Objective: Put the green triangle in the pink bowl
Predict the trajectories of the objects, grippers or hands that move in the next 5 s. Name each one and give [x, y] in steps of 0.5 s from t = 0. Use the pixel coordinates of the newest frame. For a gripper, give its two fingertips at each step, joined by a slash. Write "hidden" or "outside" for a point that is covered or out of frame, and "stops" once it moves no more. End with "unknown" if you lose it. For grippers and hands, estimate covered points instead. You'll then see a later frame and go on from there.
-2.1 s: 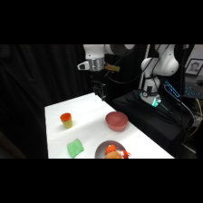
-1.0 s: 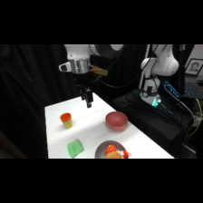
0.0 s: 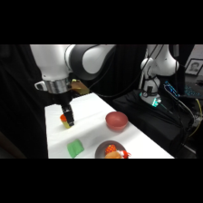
green soft triangle: [75, 148] [75, 148] [75, 148] [75, 148] [75, 148] [75, 148] [75, 149] [73, 148] [72, 142] [70, 135] [77, 126]
gripper: [68, 114]/[72, 125] [68, 122]/[71, 133] [68, 128]/[72, 140] [70, 133]/[74, 145] [73, 137]/[76, 149] [74, 141]/[78, 153] [74, 143]/[76, 151] [74, 146]/[75, 148] [70, 144]/[71, 146] [68, 135]/[69, 137] [76, 124]/[77, 126]

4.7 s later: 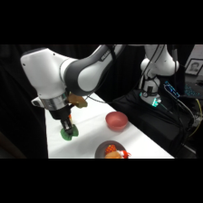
green soft triangle: [69, 132] [81, 123] [92, 114] [101, 107] [107, 105] [110, 105] [112, 107] [115, 111] [115, 115] [116, 119] [117, 122]
gripper: [70, 131]/[71, 133] [80, 120]/[81, 122] [91, 111]/[93, 113] [101, 106]/[103, 107] [106, 104]/[107, 105] [109, 104]/[110, 105] [111, 106]/[113, 108] [114, 110]/[115, 111] [115, 114]/[116, 115] [115, 118]/[116, 119] [114, 116]/[118, 122]

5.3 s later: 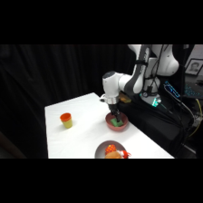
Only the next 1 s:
gripper: [113, 115]/[118, 122] [113, 110]/[119, 117] [113, 103]/[118, 109]

